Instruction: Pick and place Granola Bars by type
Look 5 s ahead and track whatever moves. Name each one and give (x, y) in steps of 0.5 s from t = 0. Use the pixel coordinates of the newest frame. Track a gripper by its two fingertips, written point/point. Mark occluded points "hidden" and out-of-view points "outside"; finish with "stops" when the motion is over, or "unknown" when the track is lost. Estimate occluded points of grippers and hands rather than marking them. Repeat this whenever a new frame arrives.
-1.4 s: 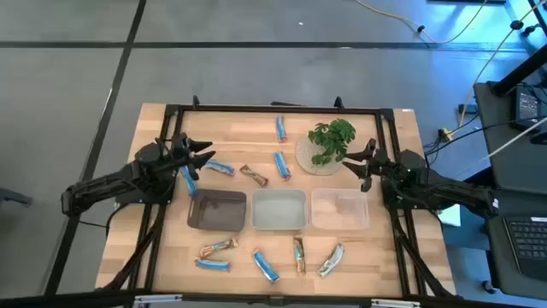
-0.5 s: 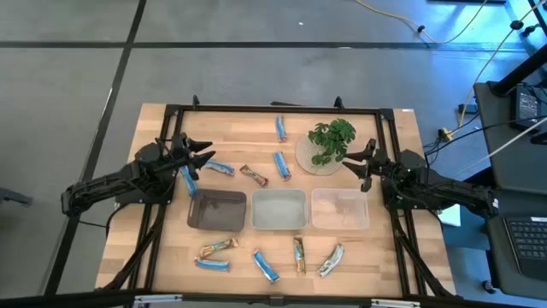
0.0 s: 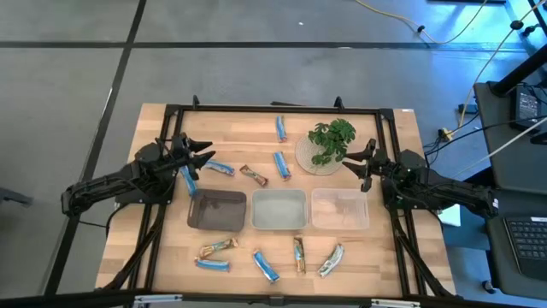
robot's right gripper: (342, 162)/(343, 155) (342, 162)/(343, 155) (342, 162)/(343, 155) (342, 162)/(343, 155) (342, 162)/(343, 155) (343, 160)/(344, 153) (351, 165)/(350, 156) (329, 188)/(326, 179) (324, 228)/(321, 219) (327, 252)/(324, 244) (327, 265)/(322, 250)

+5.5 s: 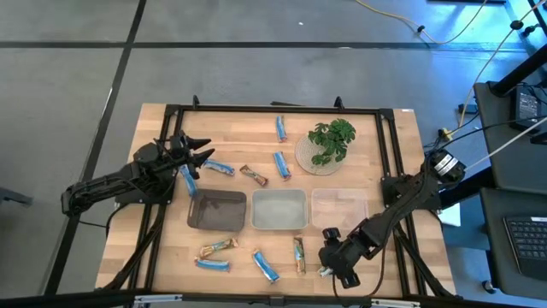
silver granola bar: (332, 260) (332, 260) (330, 260) (334, 244) (337, 227) (341, 210) (334, 211) stops
robot's left gripper: (212, 141)/(215, 150) (212, 141)/(215, 150) (212, 141)/(215, 150) (212, 141)/(215, 150) (212, 141)/(215, 150) (212, 141)/(215, 150) (212, 142)/(215, 150) (212, 142)/(215, 150) (212, 141)/(215, 149) (207, 133)/(213, 139) (196, 151)/(205, 152)
robot's right gripper: (331, 274)/(325, 258) (333, 271)/(328, 260) (331, 267)/(329, 263) (331, 263)/(330, 257) (338, 216)/(338, 211) (338, 211)/(337, 207) (339, 213)/(339, 205) (344, 211)/(345, 201) (340, 205)/(340, 195) (338, 193)/(339, 183) (336, 192)/(337, 182)

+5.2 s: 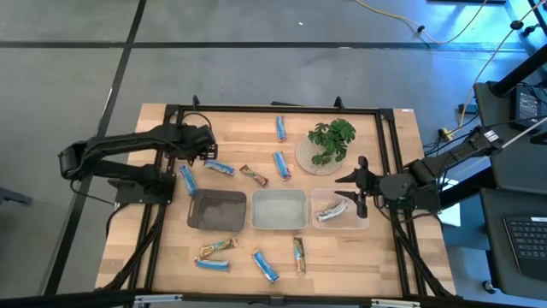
robot's left gripper: (194, 155)/(204, 155) (193, 153)/(203, 154) (193, 152)/(206, 156) (191, 161)/(204, 162) (180, 168)/(194, 168) (179, 173)/(193, 174) (183, 177)/(196, 178) (185, 177)/(198, 178) (187, 180)/(200, 182) (189, 179)/(202, 181) (190, 172)/(201, 179)

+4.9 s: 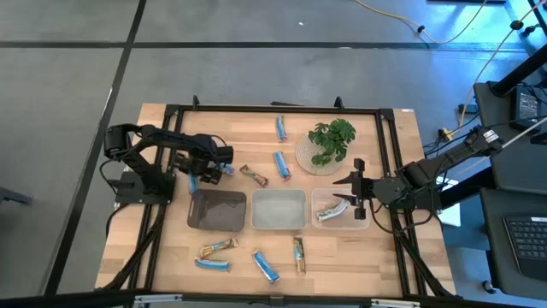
blue granola bar: (192, 180) (197, 172) (199, 169) (199, 169) (201, 169) (202, 168) (206, 166) (230, 177) (227, 210) (225, 215) (224, 214)
robot's left gripper: (189, 174)/(201, 179) (198, 162)/(206, 172) (201, 159)/(210, 168) (197, 160)/(208, 167) (199, 163)/(207, 167) (204, 164)/(206, 166) (212, 160)/(215, 161) (237, 179)/(239, 181) (233, 212)/(233, 215) (230, 215)/(229, 219) (224, 207)/(224, 211)

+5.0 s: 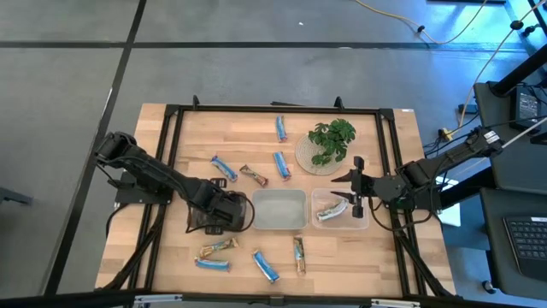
robot's left gripper: (224, 207)/(224, 211) (225, 206)/(225, 212) (226, 203)/(226, 211) (229, 203)/(230, 212) (230, 194)/(231, 208) (252, 160)/(252, 173) (258, 161)/(256, 174) (257, 165)/(255, 177) (251, 162)/(250, 174) stops

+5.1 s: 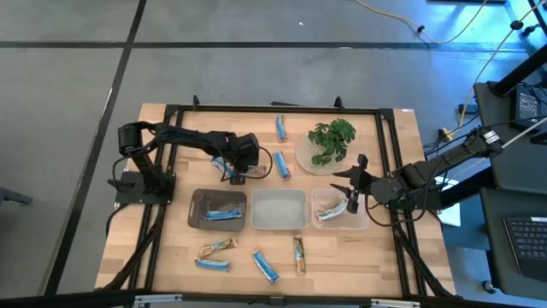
brown granola bar: (250, 169) (251, 168) (266, 188) (276, 202) (276, 206) stops
robot's left gripper: (249, 166)/(248, 169) (247, 157)/(247, 159) (265, 185)/(265, 187) (274, 201)/(273, 203) (274, 200)/(274, 204) (267, 174)/(267, 183) (248, 145)/(249, 153) (242, 142)/(244, 150) stops
robot's right gripper: (330, 184)/(333, 175) (331, 184)/(333, 175) (330, 184)/(333, 175) (330, 184)/(333, 175) (330, 188)/(332, 178) (326, 182)/(328, 172) (314, 131)/(320, 123) (288, 117)/(294, 110) (280, 120)/(286, 112) (279, 125)/(289, 118) (278, 133)/(289, 126)

